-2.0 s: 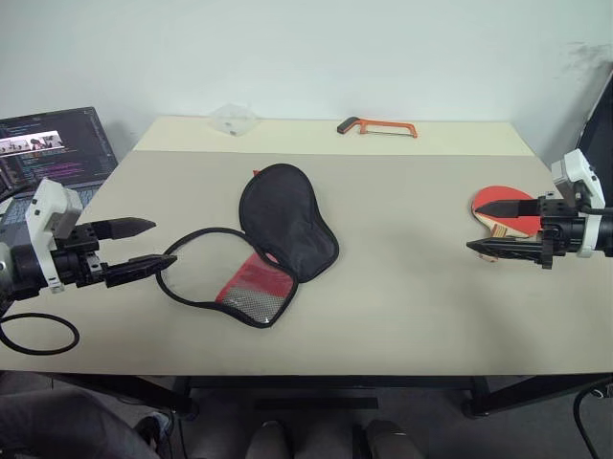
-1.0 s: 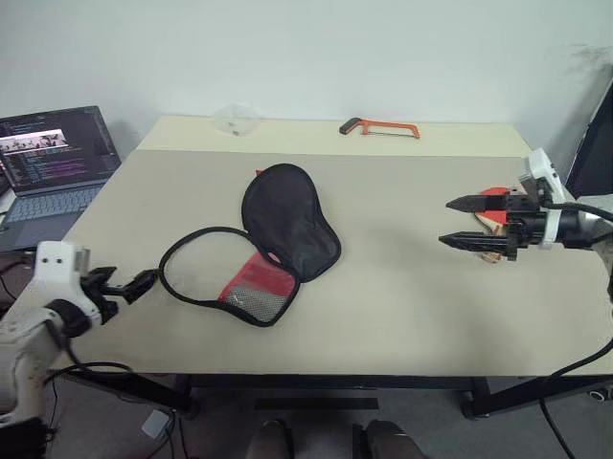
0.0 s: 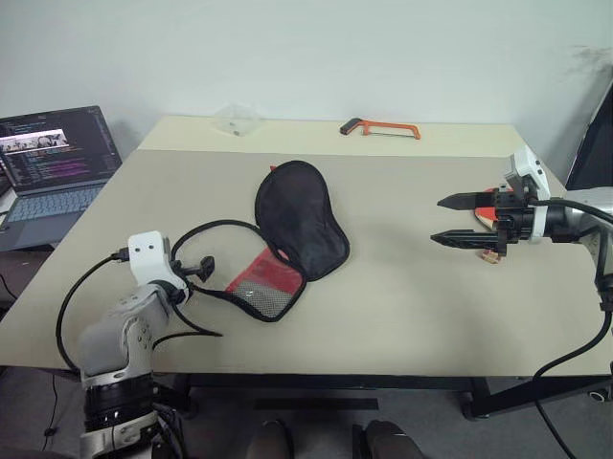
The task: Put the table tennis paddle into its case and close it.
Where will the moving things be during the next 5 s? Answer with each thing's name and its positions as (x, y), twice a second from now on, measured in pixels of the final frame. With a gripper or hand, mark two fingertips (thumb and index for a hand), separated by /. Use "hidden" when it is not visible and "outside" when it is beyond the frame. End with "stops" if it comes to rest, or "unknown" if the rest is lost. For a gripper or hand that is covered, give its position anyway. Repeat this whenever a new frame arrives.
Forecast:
red and black paddle case: (269, 242) (287, 239) (304, 239) (318, 213) (332, 188) (381, 201) (386, 201) (384, 204) (379, 207) (374, 210) (369, 214)
left gripper: (211, 259)/(176, 265) (226, 234)/(208, 237) (248, 214)/(244, 212) (274, 174)/(269, 172) (303, 135)/(297, 132) (344, 135)/(339, 133) (341, 144)/(335, 142) (330, 164)/(324, 161) (315, 179)/(309, 176) (309, 177)/(296, 172) (303, 176)/(284, 169)
right gripper: (429, 237)/(437, 204) (431, 237)/(438, 203) (434, 237)/(442, 203) (435, 236)/(443, 202) (435, 236)/(443, 202) (434, 237)/(443, 201) (433, 238)/(442, 202) (434, 238)/(442, 203) (434, 239)/(442, 205) (445, 220)/(464, 196) (456, 201)/(487, 187)

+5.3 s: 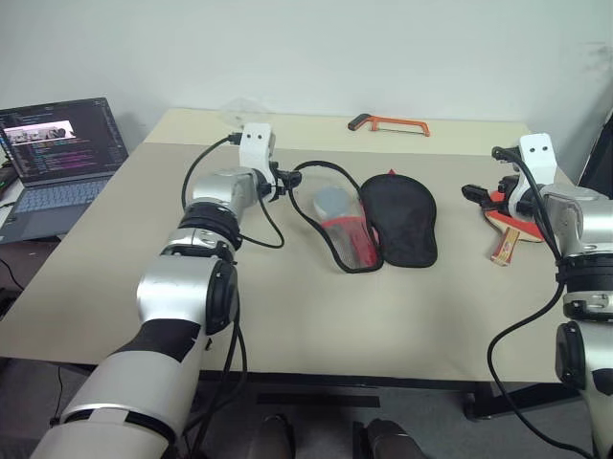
red and black paddle case: (366, 216) (358, 215) (354, 214) (351, 214) (349, 214) (351, 215) (350, 215) (347, 215) (349, 215) (351, 215) (355, 216)
red table tennis paddle: (516, 220) (506, 216) (498, 212) (492, 209) (487, 206) (461, 191) (454, 198) (451, 199) (451, 200) (452, 201) (466, 206)
blue-grey plush zipper charm: (331, 205) (325, 203) (321, 203) (318, 203) (315, 203) (318, 203) (316, 203) (314, 203) (316, 203) stops
left gripper: (300, 175)/(276, 166) (287, 205)/(266, 187) (286, 224)/(268, 204) (290, 227)/(271, 205) (293, 229)/(274, 207) (291, 233)/(272, 211) (290, 236)/(271, 214) stops
right gripper: (463, 189)/(501, 182) (477, 214)/(512, 210) (478, 225)/(507, 223) (476, 223)/(497, 222) (473, 222)/(487, 221) (440, 204)/(452, 202) (424, 206)/(451, 207) (425, 207)/(457, 208) (425, 213)/(453, 213) (426, 220)/(448, 218) (447, 228)/(462, 227)

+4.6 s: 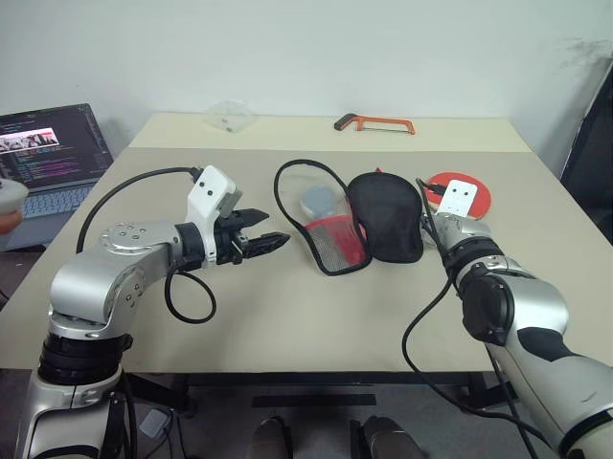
red table tennis paddle: (454, 201) (469, 208) (463, 234) (459, 232) (456, 230) (454, 227) (410, 197) (393, 199) (393, 208) stops
left gripper: (290, 236)/(269, 214) (290, 240)/(270, 219) (294, 241)/(275, 220) (295, 242)/(276, 221) (296, 243)/(277, 222) (295, 243)/(276, 222) (294, 243)/(275, 222) (293, 244)/(273, 224) (292, 245)/(273, 225) (286, 238)/(267, 220) (294, 232)/(283, 223)
right gripper: (429, 220)/(448, 218) (452, 230)/(466, 229) (451, 262)/(469, 260) (448, 255)/(465, 254) (444, 248)/(461, 247) (444, 243)/(457, 243) (404, 216)/(417, 215) (389, 219)/(403, 218) (387, 223)/(412, 222) (408, 204)/(440, 199) (400, 220)/(427, 200)

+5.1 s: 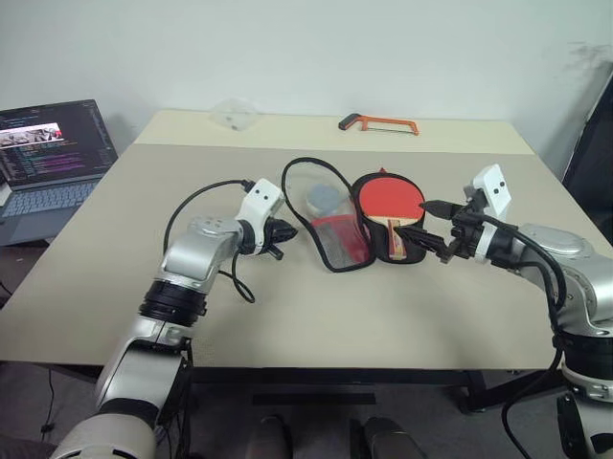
red and black paddle case: (357, 214) (371, 212) (399, 209) (395, 217) (394, 218) (386, 217) (378, 218) (373, 222) (362, 238) (349, 280) (345, 296)
red table tennis paddle: (392, 208) (399, 210) (397, 210) (394, 210) (395, 210) (387, 210) (379, 211) (373, 215) (363, 230) (350, 269) (346, 284)
blue-grey plush zipper charm: (325, 201) (332, 201) (327, 202) (325, 202) (328, 203) (321, 203) (314, 203) (313, 203) (308, 207) (301, 214) (301, 216)
left gripper: (298, 231)/(290, 225) (335, 223)/(328, 216) (394, 205)/(387, 198) (344, 222)/(330, 205) (288, 244)/(265, 216) (290, 248)/(267, 220) (290, 252)/(268, 222) (289, 254)/(267, 223) (285, 254)/(264, 223) stops
right gripper: (394, 229)/(419, 205) (390, 238)/(414, 208) (476, 174)/(511, 144) (450, 198)/(473, 193) (420, 229)/(428, 245) (411, 230)/(419, 244) (397, 232)/(403, 244) (384, 236)/(388, 246) (370, 254)/(371, 264) (364, 302)/(365, 314) (359, 322)/(360, 334)

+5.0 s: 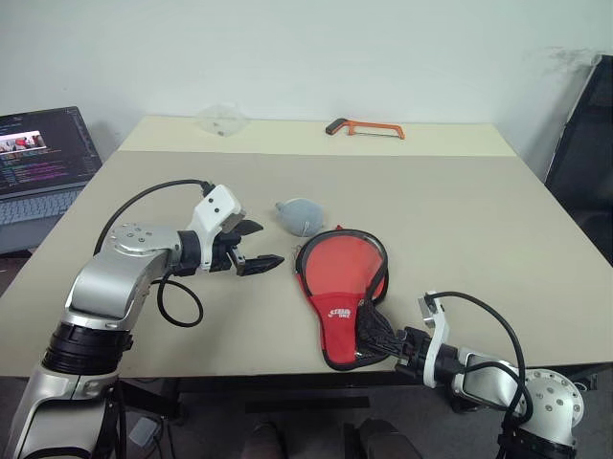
red and black paddle case: (345, 296) (347, 298) (351, 298) (361, 299) stops
red table tennis paddle: (346, 284) (347, 286) (351, 286) (361, 287) stops
blue-grey plush zipper charm: (301, 216) (303, 216) (309, 215) (320, 214) (320, 214) (321, 213) (324, 209) (342, 199) (360, 189) (365, 194) (366, 204)
left gripper: (284, 258)/(263, 228) (285, 260)/(265, 229) (287, 236)/(263, 208) (317, 210)/(291, 189) (328, 215)/(307, 197) (331, 218)/(316, 202) (334, 216)/(325, 204) (350, 206)/(340, 196) (365, 195)/(355, 188) (369, 197)/(358, 184) (370, 199)/(356, 175)
right gripper: (359, 322)/(360, 334) (351, 344)/(359, 350) (391, 303)/(407, 269) (331, 273)/(357, 253) (329, 274)/(351, 256) (330, 276)/(349, 256) (330, 277)/(348, 257) (331, 283)/(349, 263) (332, 288)/(350, 269) (340, 289)/(358, 266) (354, 288)/(371, 258)

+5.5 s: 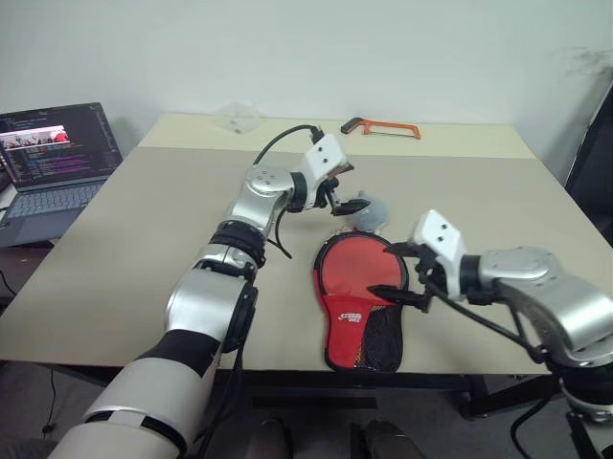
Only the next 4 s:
red and black paddle case: (361, 300) (362, 300) (362, 300) (359, 301) (360, 301) (362, 300) (368, 301) (373, 302) (377, 303)
red table tennis paddle: (362, 287) (363, 287) (362, 288) (359, 289) (360, 289) (362, 288) (368, 288) (373, 289) (377, 290)
blue-grey plush zipper charm: (367, 213) (366, 214) (365, 215) (362, 213) (364, 210) (385, 192) (406, 221) (425, 260) (443, 298)
left gripper: (371, 202)/(354, 167) (377, 250)/(354, 223) (375, 275)/(349, 254) (368, 274)/(342, 252) (370, 273)/(344, 252) (372, 273)/(347, 252) (376, 273)/(351, 252) (378, 273)/(354, 252) (381, 273)/(356, 252)
right gripper: (367, 288)/(383, 250) (369, 216)/(395, 186) (361, 184)/(389, 159) (347, 225)/(366, 206) (354, 220)/(364, 208) (376, 198)/(385, 190) (401, 227)/(407, 218) (424, 267)/(427, 256) (447, 306)/(447, 294)
human hand on the left: outside outside outside (6, 208)/(21, 217) (11, 186)/(30, 193) (35, 167)/(57, 177) outside outside outside

